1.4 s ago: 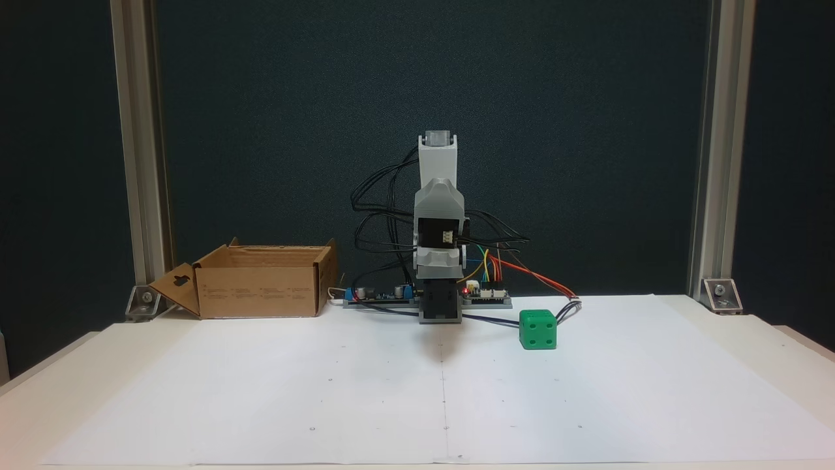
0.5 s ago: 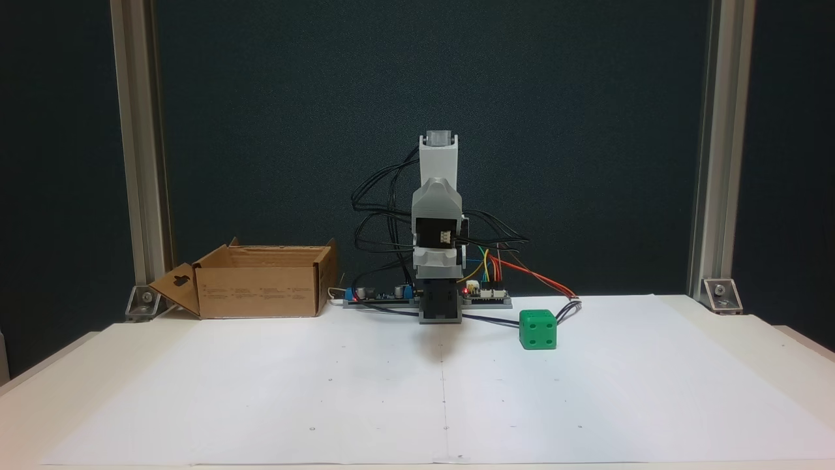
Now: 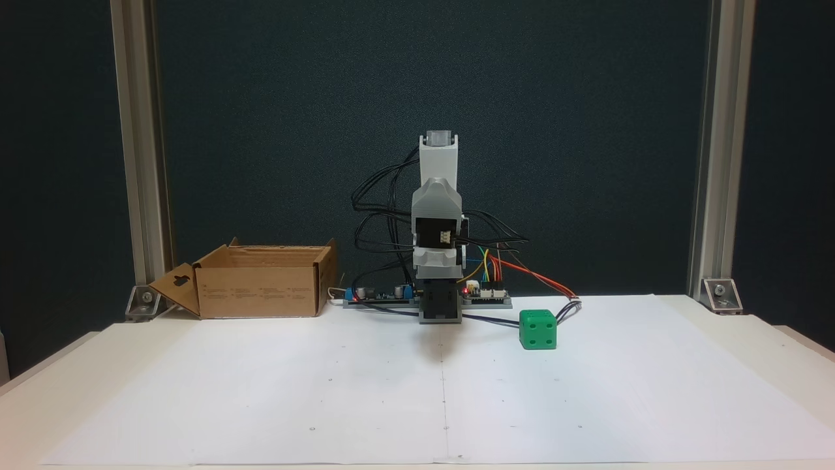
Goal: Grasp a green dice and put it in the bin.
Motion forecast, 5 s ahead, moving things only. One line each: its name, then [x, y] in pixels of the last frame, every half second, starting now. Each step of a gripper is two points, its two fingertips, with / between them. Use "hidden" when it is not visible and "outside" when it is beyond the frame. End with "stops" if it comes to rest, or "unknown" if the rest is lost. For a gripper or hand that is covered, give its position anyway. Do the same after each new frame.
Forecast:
gray robot gripper: [437, 183]/[437, 260] [444, 197]/[444, 264] [451, 212]/[451, 268] [462, 230]/[460, 269] [487, 254]/[477, 260] [498, 251]/[489, 253] [504, 262]/[496, 260] [511, 273]/[502, 269] [519, 276]/[511, 272] [524, 279]/[517, 274] [532, 279]/[524, 274]

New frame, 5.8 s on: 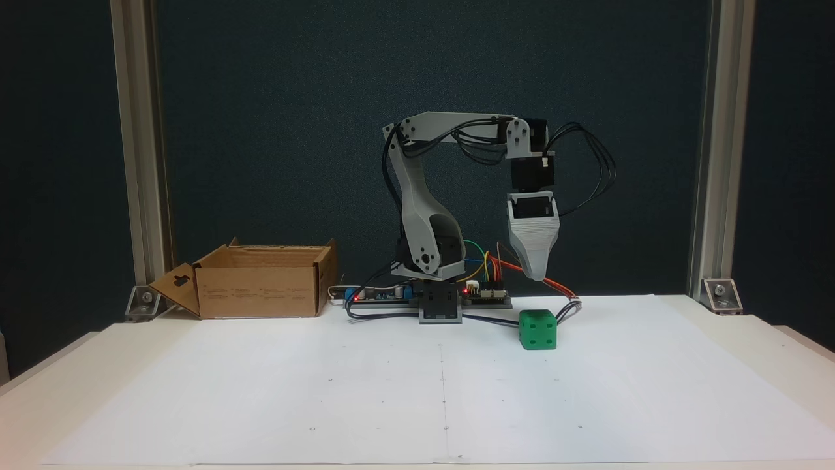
green dice: [538, 329] [538, 329] [538, 329] [538, 329] [538, 329] [538, 329] [538, 329] [536, 325] [534, 320] [523, 252] [403, 211]
gray robot gripper: [538, 279]/[528, 275] [538, 298]/[529, 292] [539, 314]/[530, 305] [540, 328]/[531, 317] [544, 339]/[534, 326] [540, 345]/[533, 332] [537, 348]/[532, 335] [534, 344]/[532, 332] [532, 338]/[531, 328] [514, 270]/[530, 261] [382, 215]/[418, 224]

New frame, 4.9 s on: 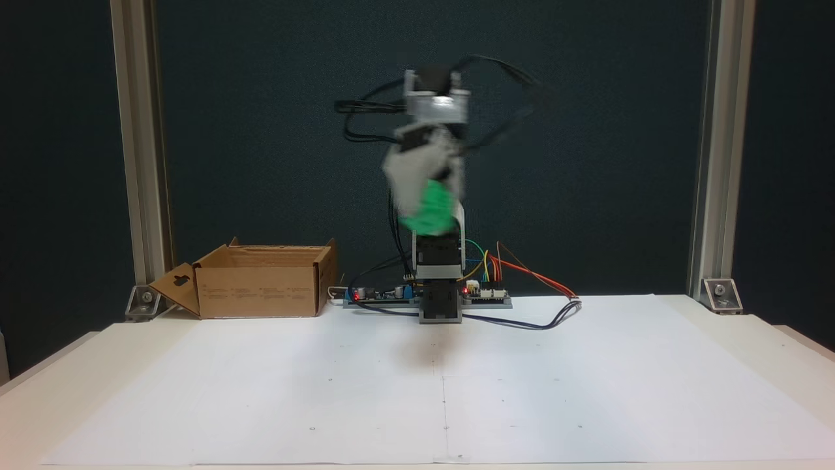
green dice: [428, 208] [303, 223] [265, 219] hidden hidden hidden hidden hidden hidden hidden hidden
gray robot gripper: [410, 211]/[444, 219] [273, 228]/[317, 240] [244, 223]/[280, 236] [237, 241]/[282, 256] [225, 208]/[274, 243] [217, 145]/[264, 206] [416, 128]/[419, 214] [435, 188]/[436, 268] [436, 191]/[437, 272] [432, 176]/[433, 257] [432, 176]/[433, 257]

